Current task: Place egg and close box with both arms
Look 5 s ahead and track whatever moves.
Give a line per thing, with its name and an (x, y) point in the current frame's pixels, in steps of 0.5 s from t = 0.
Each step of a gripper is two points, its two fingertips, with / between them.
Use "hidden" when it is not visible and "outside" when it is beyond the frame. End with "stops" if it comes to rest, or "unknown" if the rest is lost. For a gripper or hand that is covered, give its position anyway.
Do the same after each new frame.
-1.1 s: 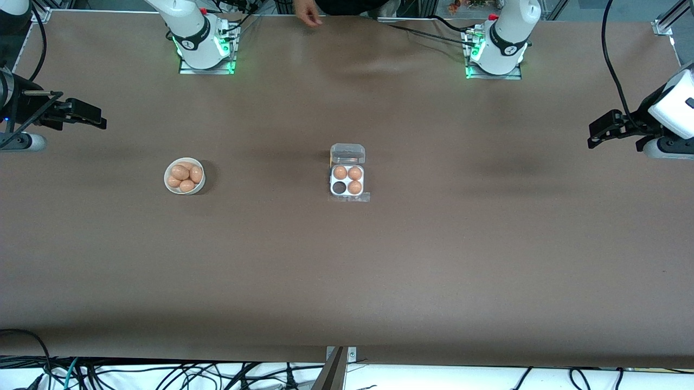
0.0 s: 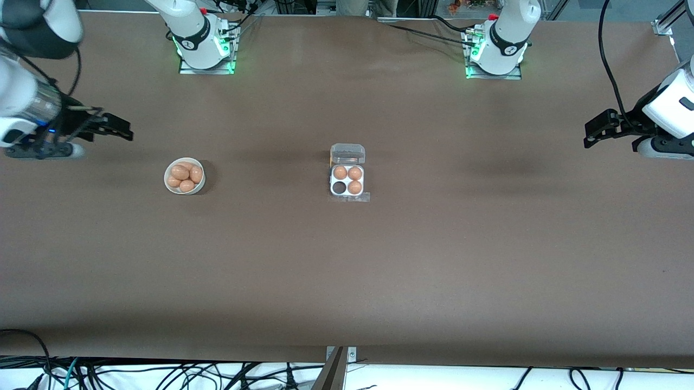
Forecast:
brown egg: (180, 173) (180, 173) (180, 173) (180, 173) (180, 173) (179, 174) (171, 173) (116, 142) (127, 135) (214, 154) (298, 177)
robot's right gripper: (93, 137)/(129, 137) (139, 154)/(169, 154) (154, 168)/(183, 168) (162, 173)/(189, 174) (165, 171)/(191, 172) (173, 173)/(187, 173) (166, 172)/(180, 172) (105, 140)/(123, 141) (91, 126)/(111, 128) (214, 155)/(232, 157) (293, 172)/(309, 174)

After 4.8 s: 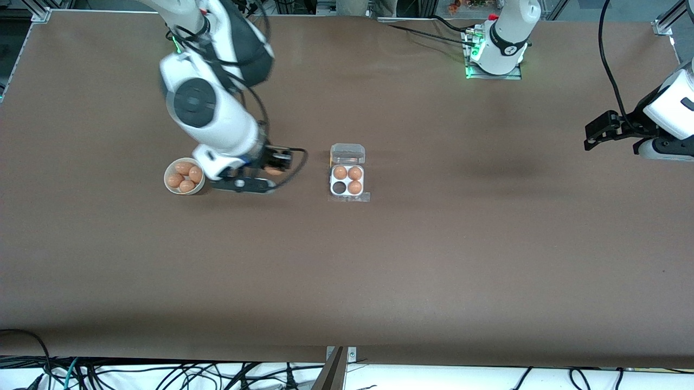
brown egg: (274, 169) (322, 184) (332, 186) (339, 187) stops
clear plastic egg box lid: (347, 154) (347, 154) (347, 154) (347, 154) (347, 154) (347, 154) (347, 154) (347, 158) (346, 174) stops
robot's left gripper: (588, 146)/(633, 149) (588, 146)/(633, 149) (588, 146)/(633, 149) (587, 146)/(633, 149) (532, 131)/(572, 133) (422, 114)/(436, 114) (363, 118)/(365, 117) (352, 128)/(354, 127) (353, 158)/(355, 158) (400, 184)/(425, 180) (472, 211)/(508, 205)
robot's right gripper: (265, 166)/(282, 168) (313, 178)/(328, 179) (328, 181)/(342, 183) (330, 183)/(344, 185) (317, 185)/(346, 190) (259, 179)/(292, 184) (178, 161)/(214, 165) (105, 143)/(141, 146) (81, 136)/(120, 140) (73, 130)/(111, 135) (71, 131)/(110, 135)

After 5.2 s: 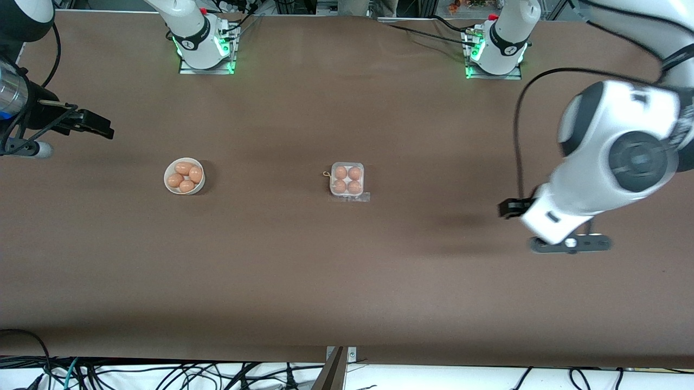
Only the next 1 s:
robot's left gripper: (508, 214)/(547, 212) (597, 178)/(642, 179) (588, 167)/(629, 169)

